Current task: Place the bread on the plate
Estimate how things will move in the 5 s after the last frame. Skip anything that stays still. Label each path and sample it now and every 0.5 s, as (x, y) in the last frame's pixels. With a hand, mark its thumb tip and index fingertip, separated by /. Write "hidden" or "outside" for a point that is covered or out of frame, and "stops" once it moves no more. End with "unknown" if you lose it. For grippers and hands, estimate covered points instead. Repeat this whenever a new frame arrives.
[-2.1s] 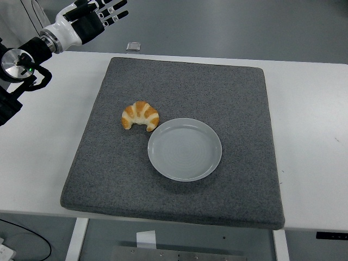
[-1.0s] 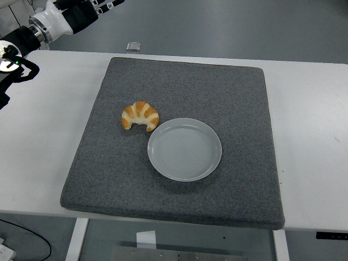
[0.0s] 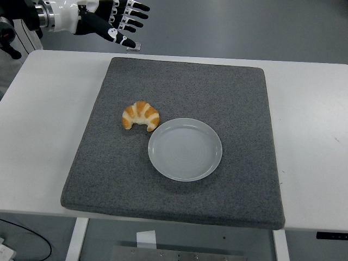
croissant bread: (140, 115) (140, 115) (140, 115) (140, 115) (140, 115) (140, 115) (140, 115) (140, 115) (135, 108) (130, 94) (142, 71)
white and black robot hand: (135, 46)/(150, 9) (140, 77)/(157, 45) (135, 105)/(154, 75) (136, 122)/(157, 94) (141, 127)/(160, 97) (142, 129)/(161, 99) (142, 130)/(160, 104) (141, 127)/(156, 109) (138, 118)/(151, 103) (132, 104)/(145, 89) (144, 82)/(159, 66)

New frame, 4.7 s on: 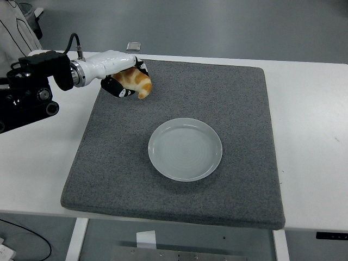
croissant bread: (133, 81) (149, 64) (170, 66) (186, 92) (184, 119) (182, 135) (181, 143) (181, 146) stops
white and black robot hand: (135, 91)/(148, 76) (151, 76)/(167, 59) (171, 78)/(190, 61) (185, 104)/(207, 89) (182, 129)/(204, 117) (181, 144)/(201, 133) (181, 153)/(200, 141) (180, 156)/(198, 144) (180, 156)/(198, 145) (178, 157)/(201, 143) (173, 160)/(205, 137)

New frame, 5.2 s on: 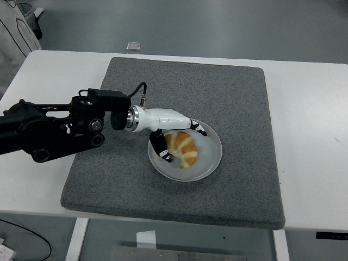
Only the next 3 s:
white and black robot hand: (171, 162)/(207, 135) (182, 140)/(212, 104) (181, 94)/(199, 51) (148, 36)/(152, 5) (87, 0)/(90, 0) (92, 14)/(95, 0) (102, 16)/(105, 3)

